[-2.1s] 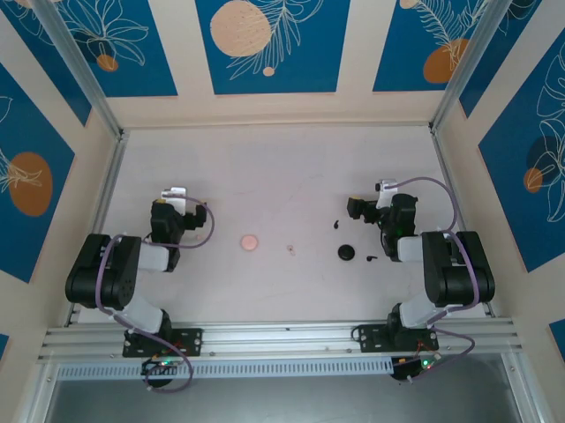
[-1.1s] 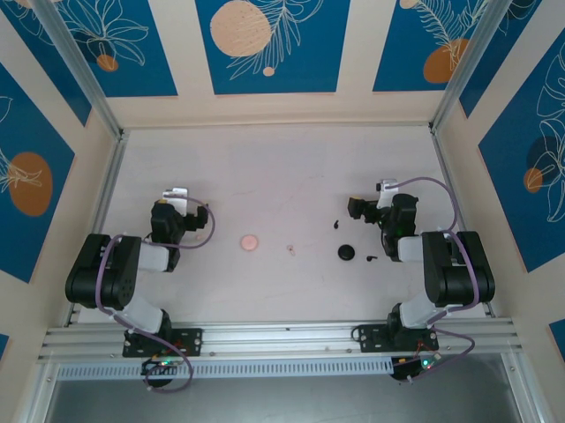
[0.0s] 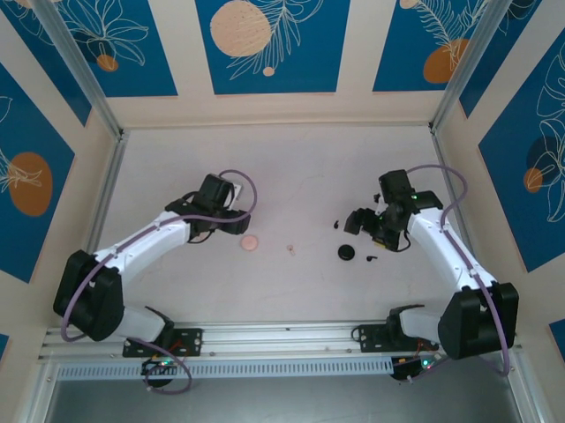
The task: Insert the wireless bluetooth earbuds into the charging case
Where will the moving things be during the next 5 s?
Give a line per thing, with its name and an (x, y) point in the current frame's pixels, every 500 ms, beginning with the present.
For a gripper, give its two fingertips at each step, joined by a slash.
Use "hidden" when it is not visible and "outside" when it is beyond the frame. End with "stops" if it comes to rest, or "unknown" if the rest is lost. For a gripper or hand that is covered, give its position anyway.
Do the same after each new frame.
round black charging case: (346, 252) (346, 252) (346, 252) (346, 252) (330, 241) (315, 230) (299, 219) (295, 220) (292, 221) (289, 225) (297, 235)
robot's left gripper: (223, 212)/(243, 219) (229, 216)/(249, 223) (230, 216)/(250, 223) (231, 216)/(252, 223) (232, 216)/(252, 223) (244, 218)/(260, 224) (271, 231)/(280, 244) (279, 223)/(287, 235) (283, 220)/(289, 229) (286, 226)/(288, 230) (295, 237)/(296, 242)
robot's right gripper: (350, 231)/(375, 242) (342, 246)/(365, 258) (339, 246)/(361, 257) (335, 248)/(355, 257) (338, 252)/(353, 257) (331, 235)/(344, 239) (293, 219)/(302, 222) (282, 224)/(289, 226) (282, 222)/(289, 224) (288, 222)/(300, 219) (315, 236)/(320, 217)

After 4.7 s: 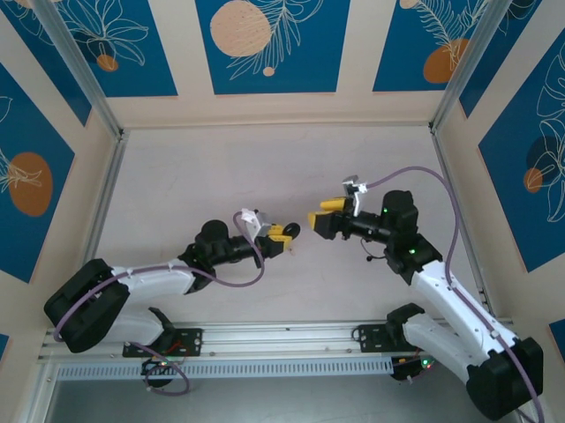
round black charging case: (290, 231) (301, 237) (304, 238) (304, 236) (303, 233) (299, 216) (227, 158) (243, 131) (241, 150) (238, 168) (232, 188)
robot's left gripper: (288, 233)/(290, 237) (298, 238)/(299, 243) (301, 240)/(301, 244) (302, 239)/(302, 243) (294, 224)/(297, 238) (288, 214)/(291, 233) (273, 209)/(277, 228) (248, 176)/(260, 191) (230, 147)/(248, 153) (250, 149)/(268, 152) (252, 168)/(259, 169)
robot's right gripper: (308, 216)/(320, 205) (315, 246)/(317, 227) (313, 240)/(311, 225) (311, 237)/(309, 228) (310, 230)/(309, 226) (305, 217)/(305, 213) (302, 216)/(302, 210) (301, 209)/(301, 203) (307, 198)/(309, 193) (309, 199)/(313, 195) (313, 197)/(316, 192)

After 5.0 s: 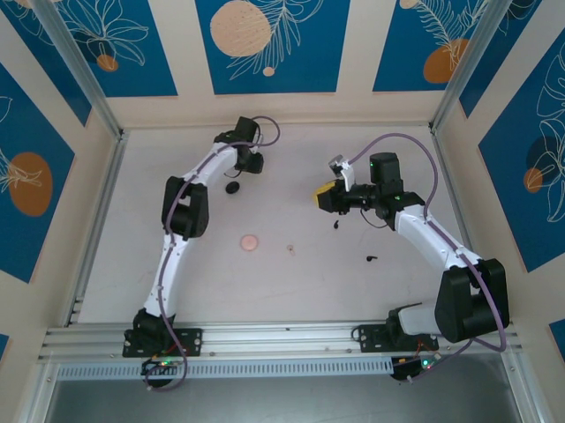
round black charging case: (232, 188) (225, 194) (221, 198) (221, 198) (221, 198) hidden hidden hidden (292, 216) (300, 218) (306, 221)
robot's left gripper: (252, 168)/(259, 169) (233, 178)/(248, 182) (214, 190)/(232, 195) (217, 198)/(228, 201) (220, 200)/(231, 202) (263, 210)/(268, 219) (274, 218)/(276, 230) (277, 217)/(278, 229) (278, 211)/(281, 229) (283, 203)/(288, 227) (295, 218)/(295, 233)
robot's right gripper: (313, 197)/(316, 192) (312, 198)/(315, 194) (308, 203)/(312, 198) (308, 204)/(311, 199) (311, 200)/(315, 196) (310, 198)/(316, 201) (291, 210)/(297, 216) (278, 216)/(284, 222) (275, 219)/(278, 222) (305, 213)/(306, 211) (309, 228)/(308, 222)

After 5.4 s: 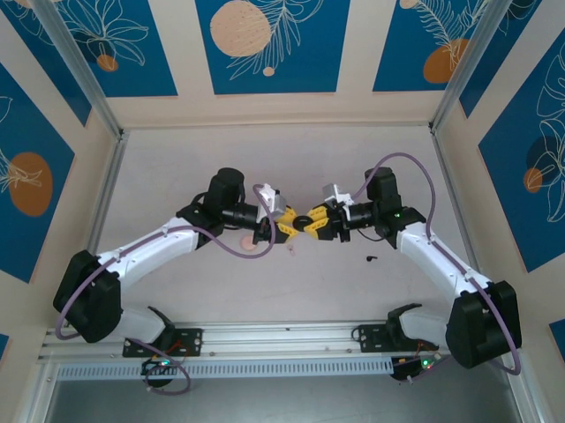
round black charging case: (303, 223) (298, 221) (293, 222) (291, 221) (296, 221) (295, 221) (297, 219) (301, 219) stops
robot's left gripper: (298, 221)/(298, 232) (293, 222)/(294, 226) (280, 225)/(280, 229) (281, 227)/(281, 233) (292, 221)/(293, 240) (298, 224)/(299, 230) (287, 222)/(287, 228) (286, 218)/(287, 237) (296, 214)/(297, 234) (301, 217)/(301, 233) (302, 218)/(302, 233)
robot's right gripper: (305, 228)/(304, 223) (305, 232)/(304, 217) (295, 236)/(295, 217) (290, 230)/(290, 224) (302, 223)/(302, 218) (304, 226)/(303, 216) (292, 232)/(291, 216) (293, 224)/(293, 219) (312, 221)/(311, 217) (311, 223)/(311, 219) (309, 225)/(308, 221)

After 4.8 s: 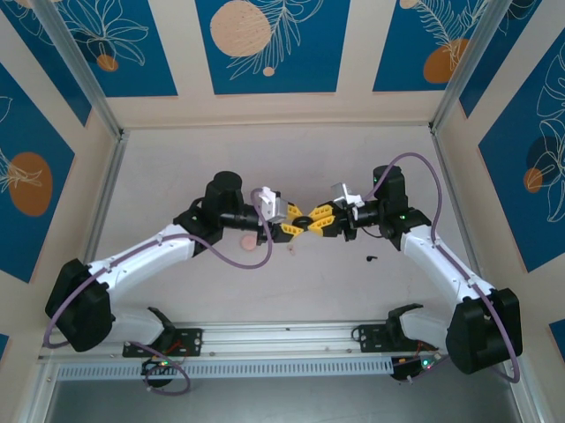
robot's right gripper: (309, 225)/(308, 221) (308, 225)/(308, 221) (307, 224)/(306, 213) (309, 212)/(309, 203) (311, 215)/(310, 199) (306, 227)/(303, 210) (307, 219)/(306, 215) (307, 221)/(306, 217) (307, 223)/(305, 212) (321, 230)/(321, 211) (316, 225)/(317, 209)

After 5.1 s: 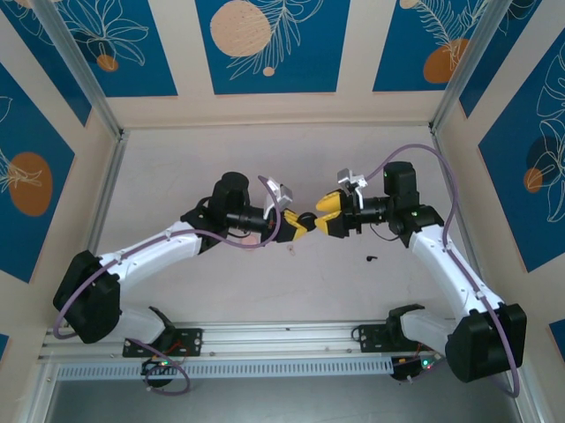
round black charging case: (306, 221) (307, 222) (294, 212) (291, 215) (290, 214) (290, 213) (305, 205) (307, 205) (295, 234) stops
robot's left gripper: (305, 228)/(306, 231) (306, 228)/(306, 231) (291, 216)/(293, 220) (285, 215)/(286, 219) (285, 214)/(286, 218) (285, 209)/(286, 213) (284, 201)/(289, 229) (270, 200)/(280, 229) (285, 223)/(288, 247) (289, 233)/(289, 246) (289, 235)/(289, 241)
robot's right gripper: (316, 222)/(316, 207) (313, 208)/(315, 198) (316, 188)/(326, 196) (303, 197)/(311, 213) (292, 202)/(299, 217) (290, 209)/(292, 213) (304, 203)/(307, 207) (306, 202)/(309, 202) (296, 235)/(295, 231) (293, 238)/(292, 233) (293, 240)/(292, 229)

